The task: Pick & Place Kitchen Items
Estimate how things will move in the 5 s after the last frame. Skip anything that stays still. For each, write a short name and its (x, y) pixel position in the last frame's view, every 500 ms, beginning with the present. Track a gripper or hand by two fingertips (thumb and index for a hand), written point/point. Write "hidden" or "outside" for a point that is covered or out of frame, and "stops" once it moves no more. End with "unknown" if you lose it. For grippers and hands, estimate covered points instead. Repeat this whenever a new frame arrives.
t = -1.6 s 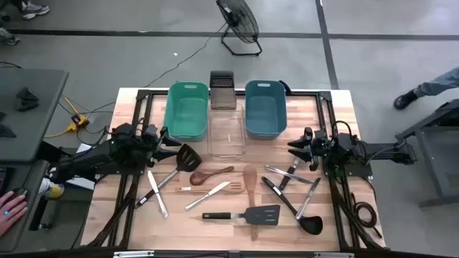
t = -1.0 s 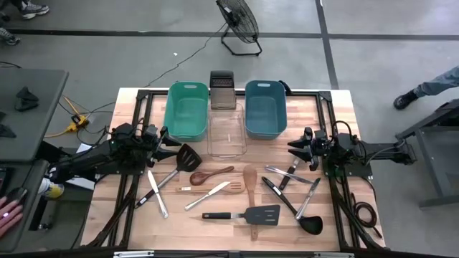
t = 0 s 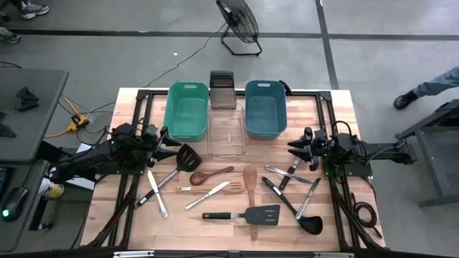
robot's right gripper: (288, 150)/(287, 144) (288, 150)/(287, 144) (288, 150)/(287, 144) (288, 150)/(287, 144) (288, 150)/(287, 144) (288, 150)/(287, 145) (288, 149)/(287, 145) (289, 149)/(290, 145) (288, 152)/(291, 146) (285, 166)/(290, 156) (282, 173)/(286, 163)

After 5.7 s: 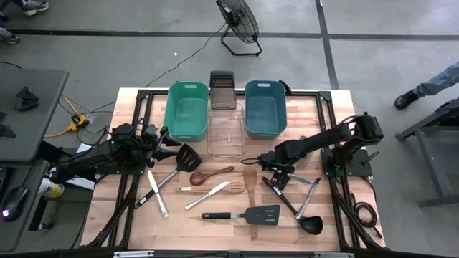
silver table knife: (289, 175) (289, 175) (289, 175) (289, 175) (289, 175) (291, 174) (274, 133) (268, 103) (266, 106) (264, 110) (263, 116)
robot's right gripper: (282, 176)/(287, 166) (282, 177)/(287, 166) (281, 178)/(285, 170) (284, 175)/(284, 173) (285, 175)/(286, 174) (284, 173)/(285, 172) (268, 131)/(269, 130) (263, 101)/(264, 100) (262, 103)/(263, 103) (261, 108)/(262, 108) (259, 109)/(263, 107)

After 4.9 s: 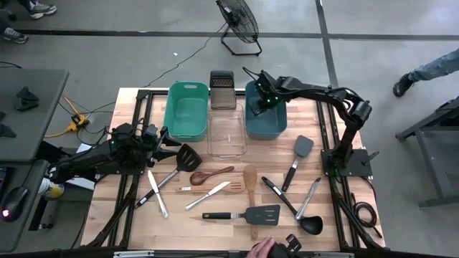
hand on the right: (266, 257)/(273, 239) (281, 257)/(287, 253) outside outside outside outside outside outside outside outside outside
robot's right gripper: (259, 109)/(263, 107) (263, 103)/(268, 101) (290, 130)/(295, 126) (302, 160)/(308, 156) (313, 190)/(313, 183) (315, 203)/(309, 195) (311, 209)/(303, 199) (308, 210)/(299, 201) (306, 211)/(297, 202) (307, 209)/(299, 202) (304, 208)/(300, 205)

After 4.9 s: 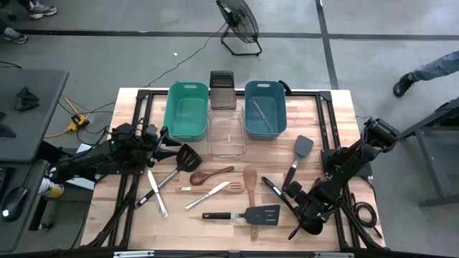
hand on the right: outside outside outside outside outside outside outside outside outside (264, 257)/(276, 252) (263, 256)/(274, 240)
robot's right gripper: (305, 209)/(300, 204) (304, 208)/(302, 206) (304, 209)/(303, 207) (304, 208)/(302, 207) (296, 203)/(295, 202) (280, 184)/(280, 182) (263, 139)/(264, 137) (262, 100)/(264, 98) (254, 94)/(255, 93) (256, 98)/(257, 97) (258, 103)/(259, 102)

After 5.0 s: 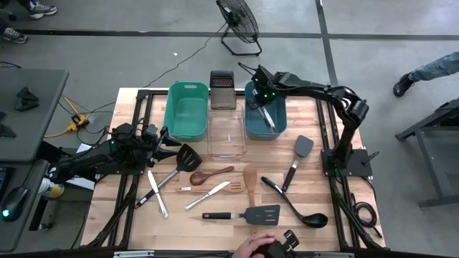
silver table knife: (263, 109) (264, 112) (257, 114) (253, 116) stops
hand on the right: (263, 256)/(274, 240) (263, 256)/(273, 240) (267, 257)/(277, 248) (270, 257)/(280, 253) outside outside outside outside outside outside outside
robot's left gripper: (181, 147)/(178, 155) (181, 147)/(178, 155) (181, 147)/(178, 155) (181, 147)/(178, 155) (181, 147)/(178, 155) (181, 147)/(178, 155) (181, 147)/(178, 155) (181, 147)/(178, 155) (181, 146)/(178, 154) (178, 145)/(174, 150) (169, 140)/(169, 144)
robot's right gripper: (258, 103)/(259, 102) (258, 106)/(260, 105) (255, 108)/(258, 107) (256, 109)/(259, 107) (268, 133)/(270, 130) (274, 163)/(275, 159) (273, 180)/(273, 175) stops

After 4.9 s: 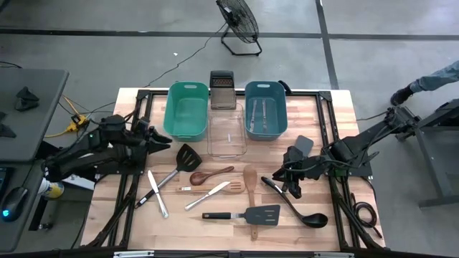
robot's left gripper: (171, 141)/(170, 146) (168, 139)/(172, 142) (176, 157)/(180, 163) (174, 176)/(180, 181) (167, 194)/(173, 199) (164, 201)/(165, 211) (161, 204)/(158, 215) (152, 201)/(147, 212) (150, 198)/(143, 208) (148, 193)/(140, 203) (149, 192)/(141, 201)

